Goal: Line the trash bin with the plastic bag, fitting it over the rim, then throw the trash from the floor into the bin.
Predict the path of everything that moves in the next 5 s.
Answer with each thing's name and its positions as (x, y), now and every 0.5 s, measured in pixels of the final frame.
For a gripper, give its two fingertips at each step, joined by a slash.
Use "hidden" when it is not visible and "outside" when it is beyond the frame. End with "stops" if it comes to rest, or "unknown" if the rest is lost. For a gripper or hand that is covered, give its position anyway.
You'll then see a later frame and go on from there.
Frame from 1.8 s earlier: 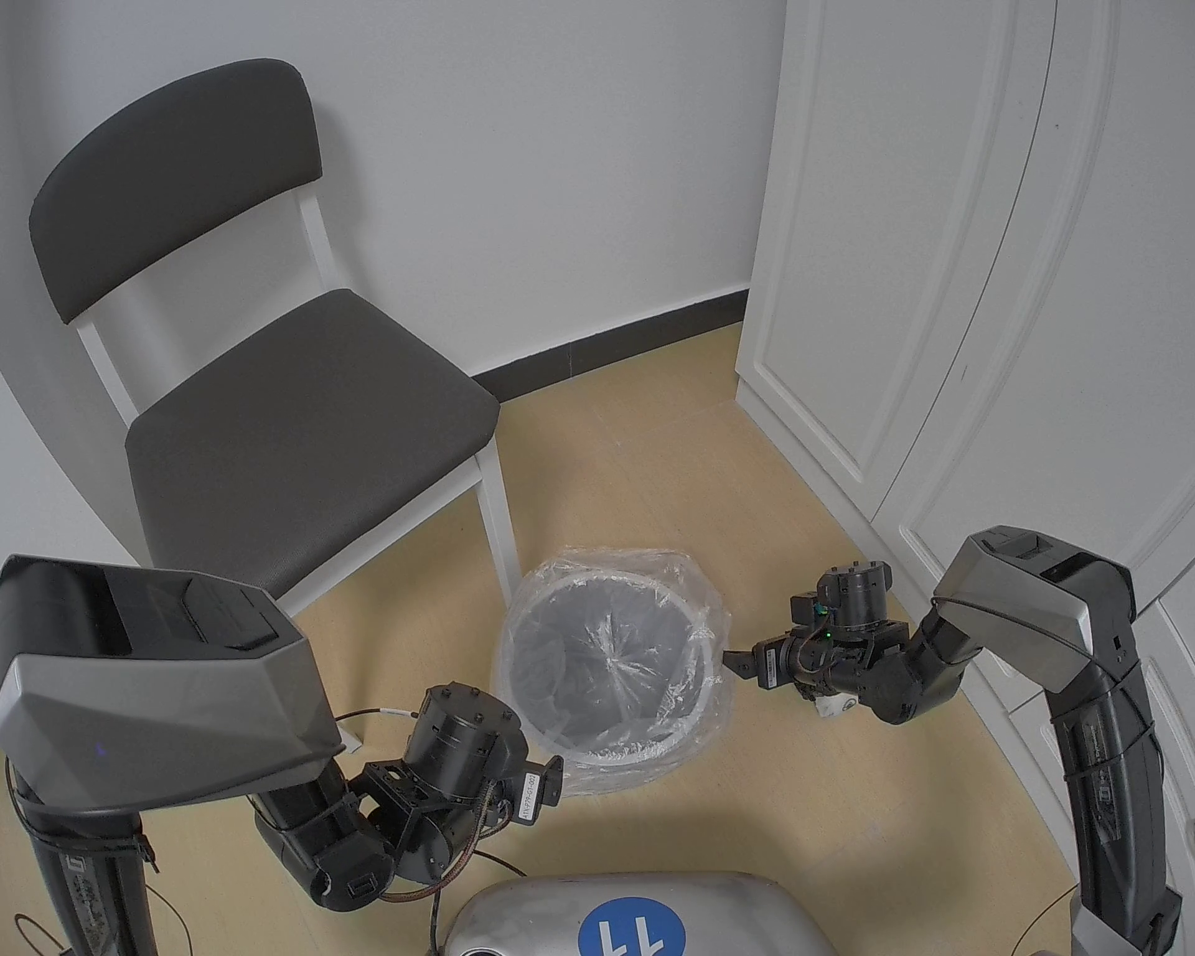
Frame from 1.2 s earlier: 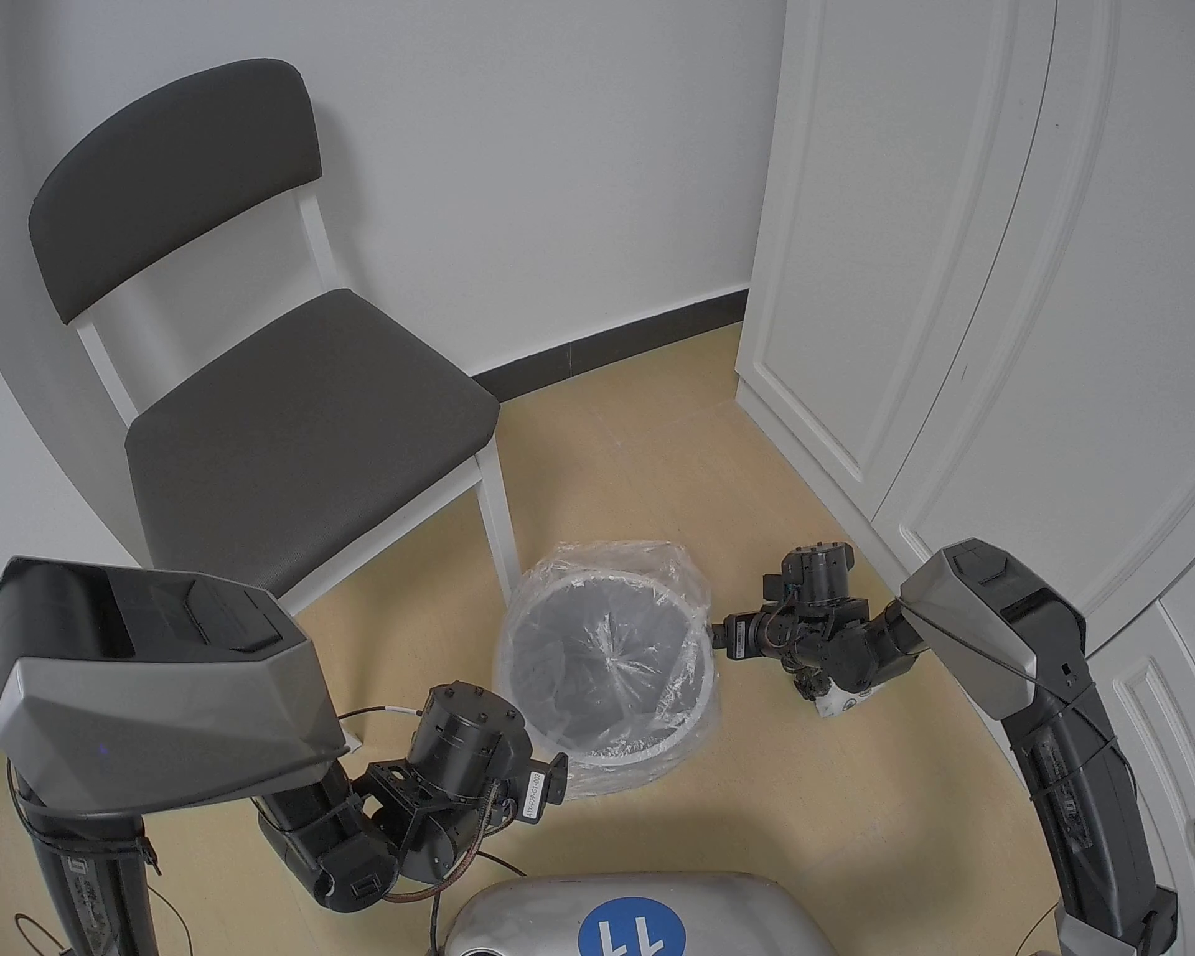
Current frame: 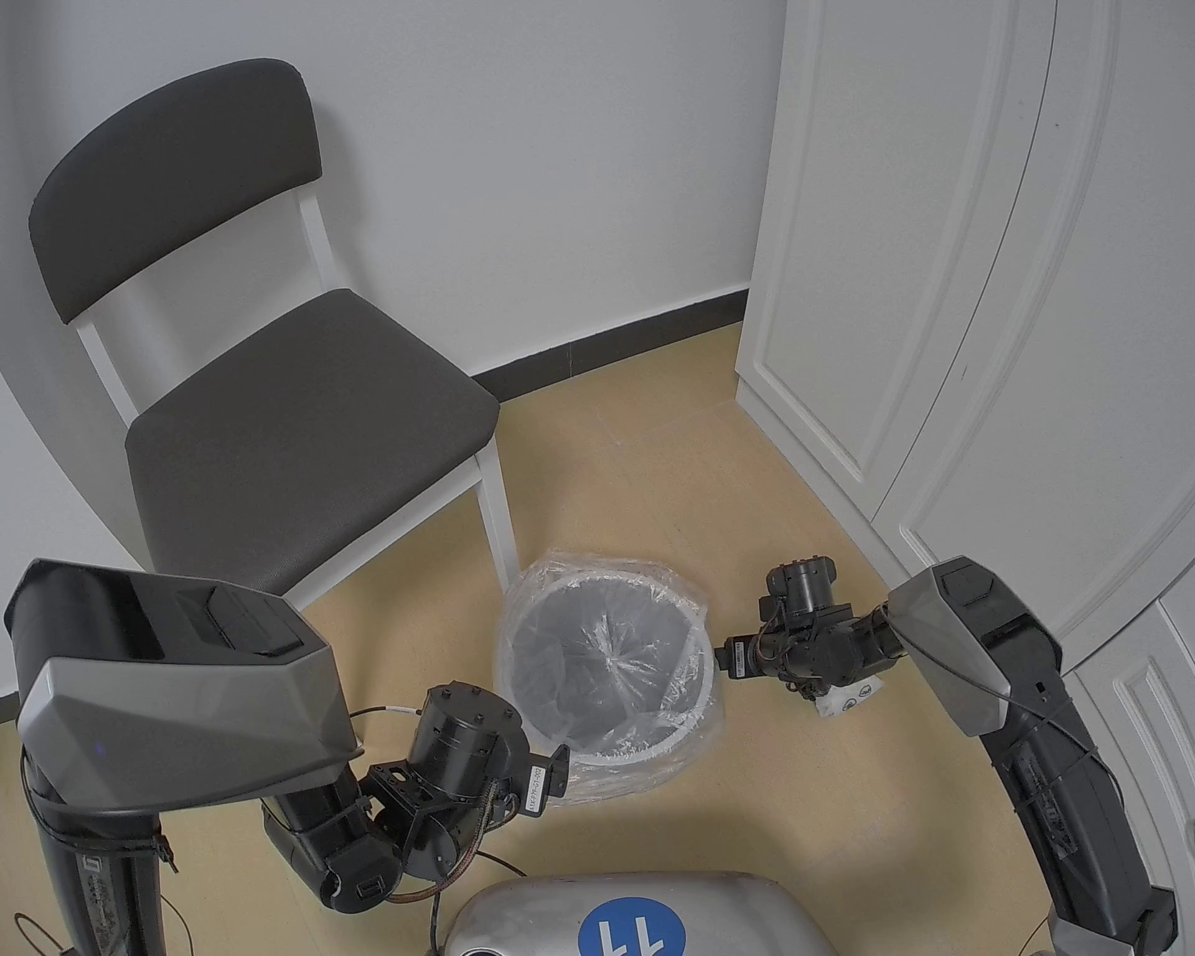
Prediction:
robot's left gripper: (462, 724)/(560, 749) (455, 721)/(553, 747) (452, 719)/(549, 750) (453, 719)/(549, 750) (452, 718)/(549, 750) (452, 716)/(549, 747) (450, 711)/(548, 741) (449, 710)/(546, 740) (448, 705)/(545, 735) (445, 703)/(542, 732) (439, 697)/(536, 724)
robot's right gripper: (705, 658)/(766, 651) (739, 679)/(792, 645) (697, 695)/(747, 650) (686, 690)/(735, 644) (712, 734)/(748, 672) (684, 743)/(717, 678) (719, 694)/(720, 691) (726, 662)/(728, 659) (711, 652)/(713, 649) (706, 658)/(708, 655) (694, 663)/(697, 659)

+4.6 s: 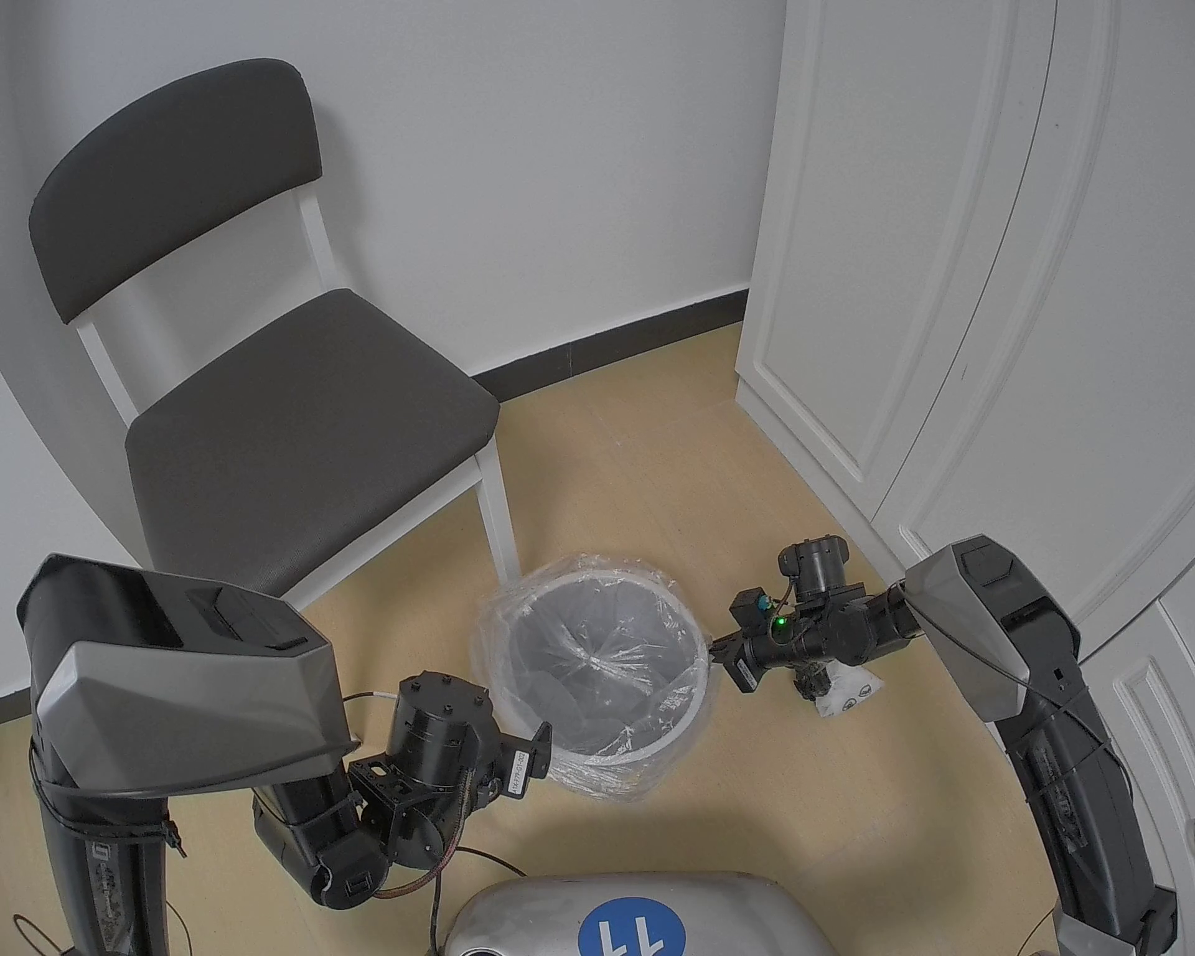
robot's left gripper: (444, 699)/(542, 727) (439, 696)/(536, 723) (439, 694)/(536, 720) (427, 655)/(523, 679) (424, 596)/(512, 619) (400, 583)/(483, 602) (399, 595)/(480, 615) (389, 592)/(469, 610) (448, 595)/(535, 621) (404, 624)/(487, 650) (383, 619)/(465, 643)
robot's right gripper: (702, 654)/(704, 652) (691, 669)/(701, 653) (706, 698)/(736, 644) (725, 684)/(765, 628) (739, 648)/(790, 596) (752, 624)/(804, 569) stops

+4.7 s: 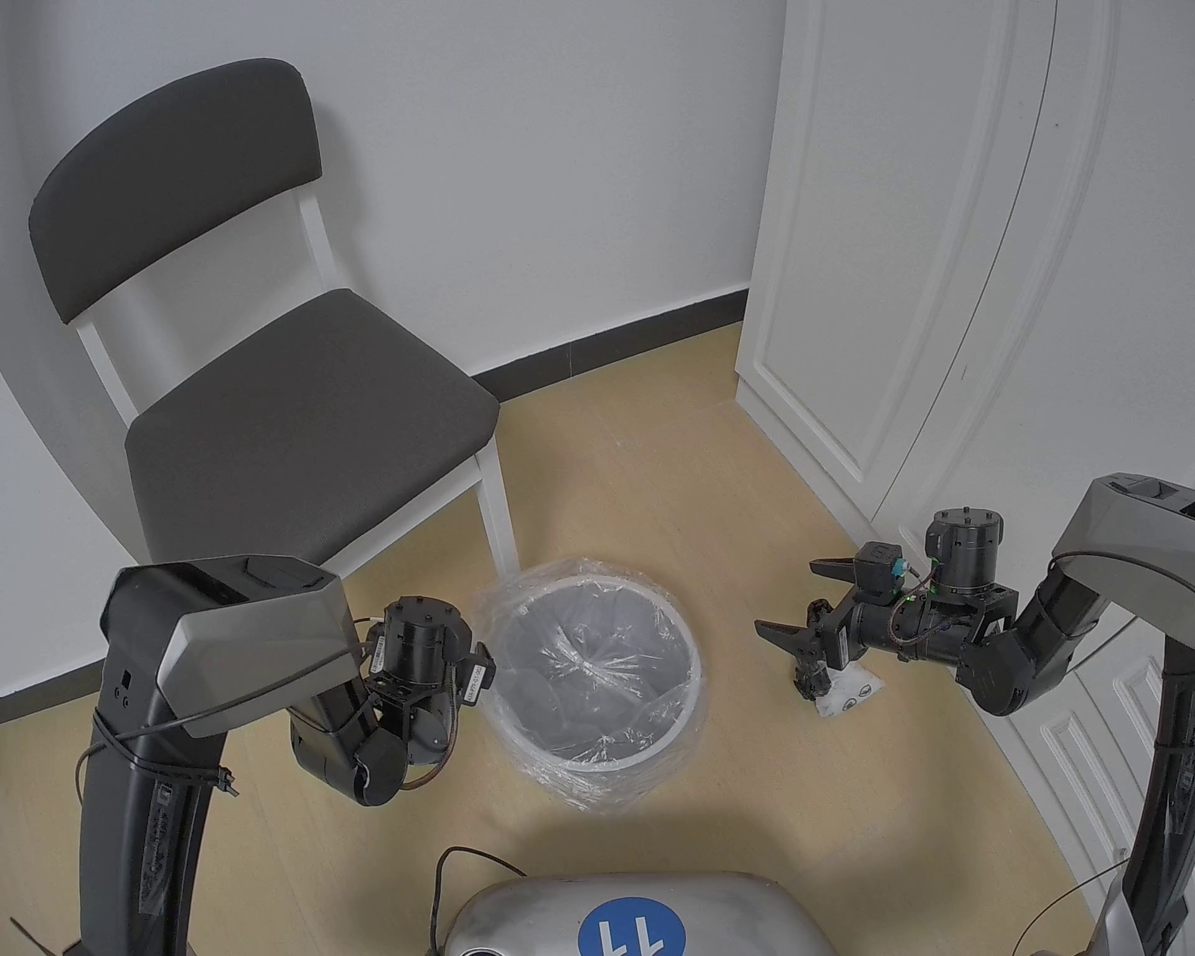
robot's left gripper: (394, 622)/(477, 647) (371, 620)/(453, 642) (366, 637)/(446, 658) (371, 650)/(450, 669) (365, 633)/(449, 650) (427, 636)/(515, 662) (447, 658)/(529, 691) (473, 724)/(556, 762) (485, 707)/(571, 743) (514, 703)/(597, 738) (522, 700)/(607, 734)

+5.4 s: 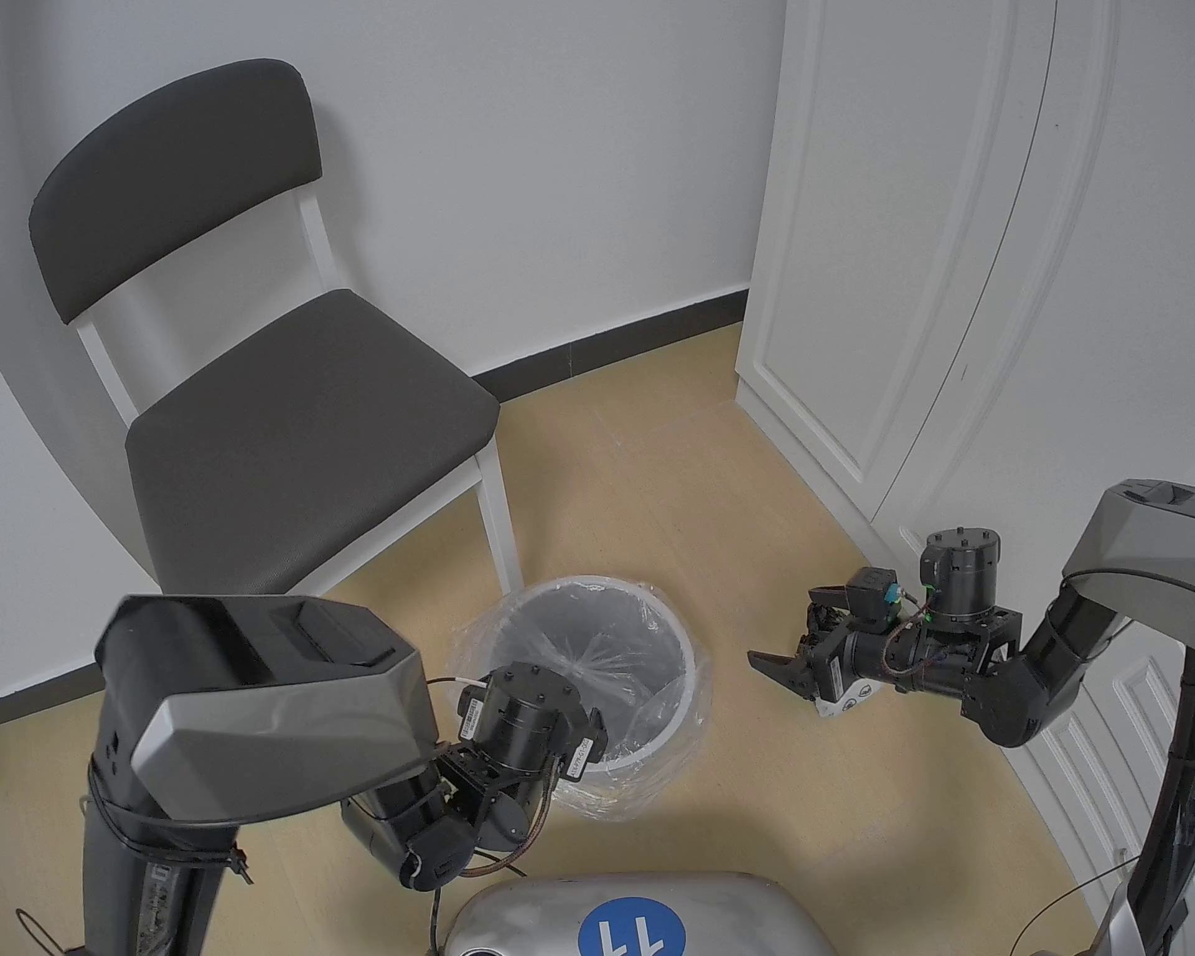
robot's left gripper: (498, 680)/(591, 712) (425, 648)/(529, 675) (322, 624)/(436, 648) (230, 605)/(343, 631) (184, 585)/(290, 604) (186, 588)/(292, 606) (203, 599)/(311, 619) (202, 594)/(307, 610) (198, 595)/(301, 610) (196, 599)/(299, 615) (220, 604)/(329, 641)
robot's right gripper: (753, 654)/(811, 595) (838, 670)/(914, 614) (949, 643)/(1031, 591) (975, 668)/(1052, 643) (969, 624)/(1044, 618) (904, 603)/(977, 599) (847, 664)/(916, 657) (822, 658)/(887, 652) (822, 648)/(886, 646) (816, 645)/(878, 650) (815, 657)/(877, 662)

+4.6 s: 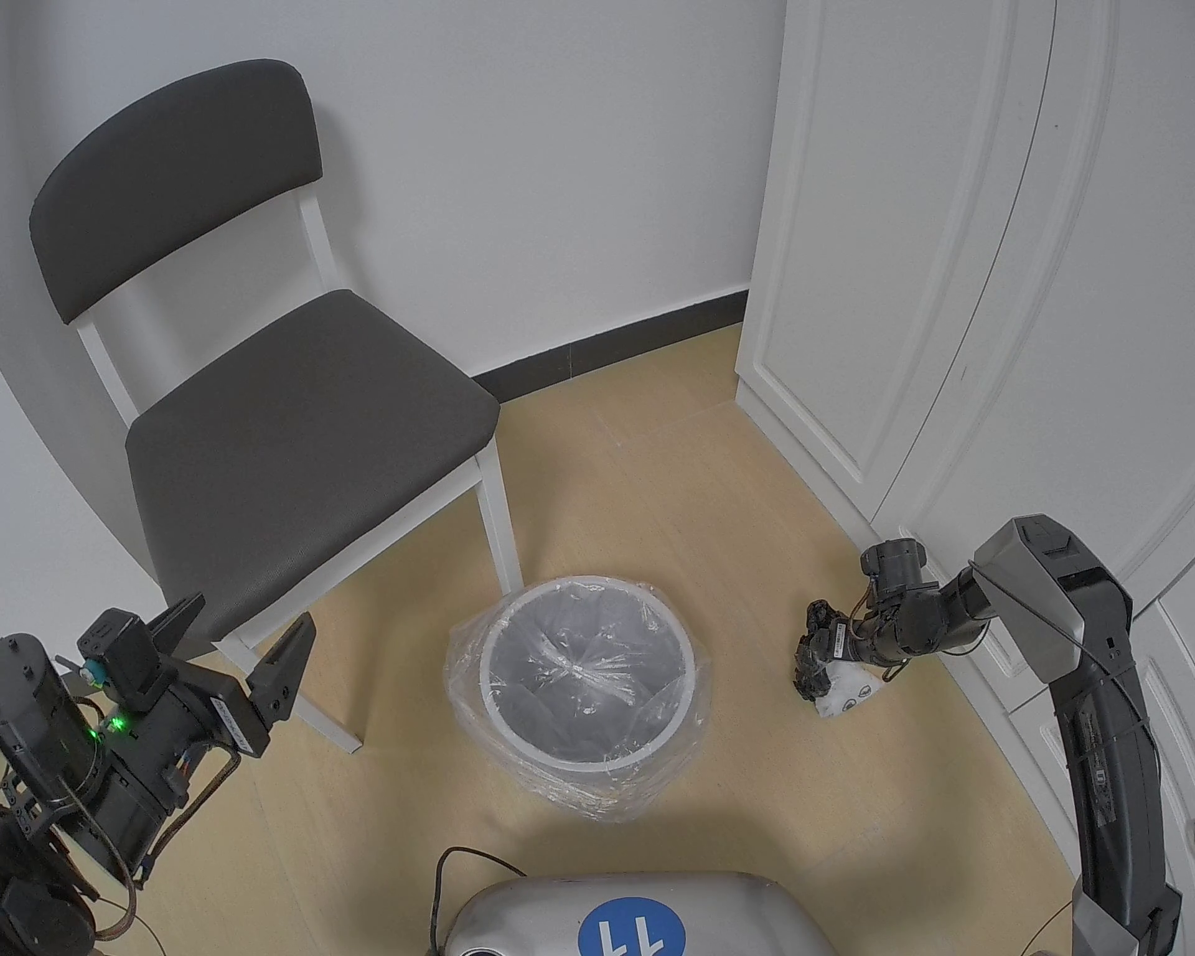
crumpled black wrapper with white label: (833, 659) (833, 659) (833, 659) (833, 659) (833, 659) (833, 659) (832, 659) (832, 659) (831, 659) (827, 663) (764, 608)
robot's left gripper: (201, 600)/(306, 620) (225, 604)/(337, 648) (233, 622)/(347, 676) (242, 637)/(354, 686) (250, 642)/(362, 690) (251, 643)/(364, 692) (251, 642)/(364, 691) (255, 646)/(368, 694) (261, 651)/(374, 700) stops
robot's right gripper: (816, 646)/(878, 652) (815, 657)/(876, 663) (810, 662)/(872, 668) (810, 661)/(871, 667) (839, 661)/(842, 662) (847, 627)/(850, 628) (822, 613)/(861, 614) (812, 583)/(872, 590) (799, 615)/(857, 627) (825, 630)/(830, 631) (840, 581)/(844, 582)

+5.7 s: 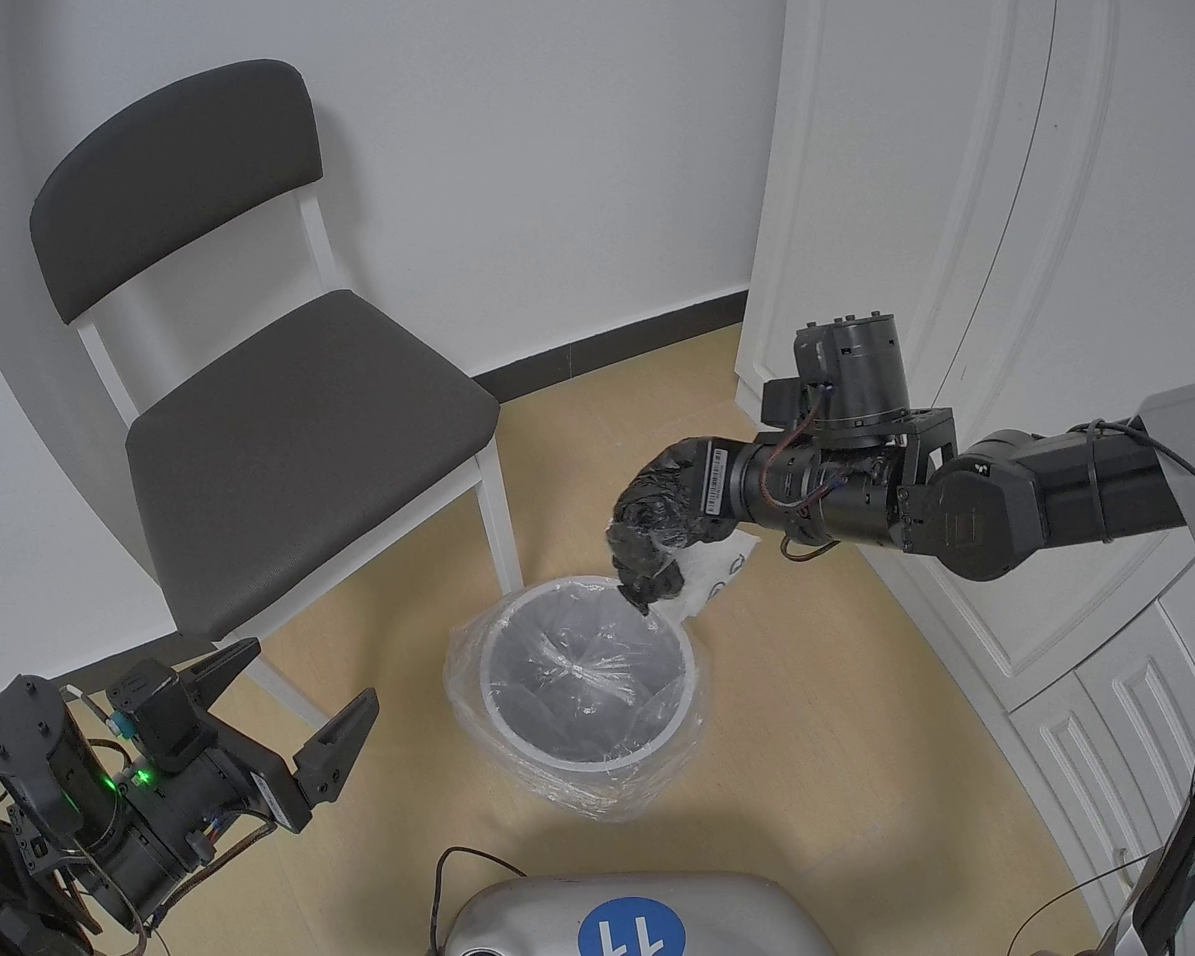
crumpled black wrapper with white label: (676, 532) (586, 581) (556, 605) (551, 644) (558, 657) (566, 670) (570, 676) (575, 681) (578, 685) (573, 684) (568, 683)
robot's right gripper: (690, 477)/(695, 478) (591, 531)/(597, 533) (562, 561)/(568, 563) (558, 603)/(563, 604) (560, 619)/(564, 621) (575, 636)/(580, 637) (586, 647)/(590, 649) (585, 648)/(590, 649) (588, 659)/(592, 660) (589, 646)/(594, 647) (555, 642)/(624, 657)

